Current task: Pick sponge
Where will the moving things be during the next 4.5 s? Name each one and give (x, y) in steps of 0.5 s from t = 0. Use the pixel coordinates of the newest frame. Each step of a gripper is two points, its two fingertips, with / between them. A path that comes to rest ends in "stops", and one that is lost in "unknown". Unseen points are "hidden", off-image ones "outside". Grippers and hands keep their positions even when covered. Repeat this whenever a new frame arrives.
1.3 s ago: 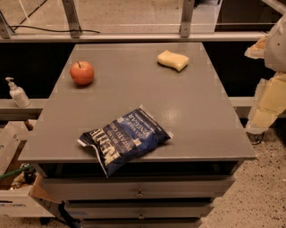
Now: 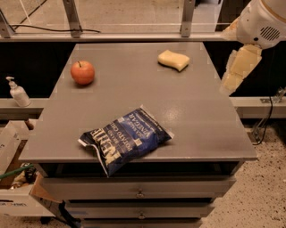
yellow sponge: (173, 61) (173, 61) (173, 61) (173, 61) (173, 61) (173, 61) (173, 60) (174, 59) (179, 56) (186, 51)
robot gripper: (225, 92)/(223, 36) (211, 79)/(215, 34) (199, 75)/(211, 37) (189, 74)/(207, 42) (180, 72)/(201, 45) (174, 71)/(196, 47) (173, 70)/(190, 52) (176, 67)/(185, 57) (184, 63)/(191, 54) (192, 59)/(199, 50)

